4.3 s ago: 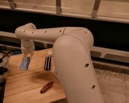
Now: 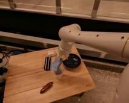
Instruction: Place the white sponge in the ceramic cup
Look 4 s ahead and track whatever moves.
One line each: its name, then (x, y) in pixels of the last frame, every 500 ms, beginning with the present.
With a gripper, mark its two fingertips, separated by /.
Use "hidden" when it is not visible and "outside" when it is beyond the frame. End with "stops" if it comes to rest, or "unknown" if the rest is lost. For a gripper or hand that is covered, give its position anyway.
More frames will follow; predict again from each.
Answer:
blue-gray sponge: (57, 65) (57, 66) (57, 66) (58, 65) (59, 65) (60, 65) (61, 66) (61, 67) (61, 67)
robot's right gripper: (61, 60)/(63, 60) (62, 61)/(64, 61) (61, 62)/(62, 62) (62, 60)/(64, 60) (65, 59)/(66, 59) (67, 60)/(68, 60) (67, 63)/(68, 63) (66, 64)/(67, 65) (62, 65)/(70, 66)

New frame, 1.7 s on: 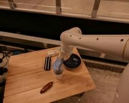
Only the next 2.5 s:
blue-gray sponge: (58, 64) (60, 65) (61, 65) (61, 66) (61, 67) (61, 68)
robot's right gripper: (63, 59)/(65, 59) (66, 60)/(67, 60) (67, 61)/(68, 61) (66, 64)/(68, 64) (64, 66)/(67, 66) (62, 65)/(70, 66)

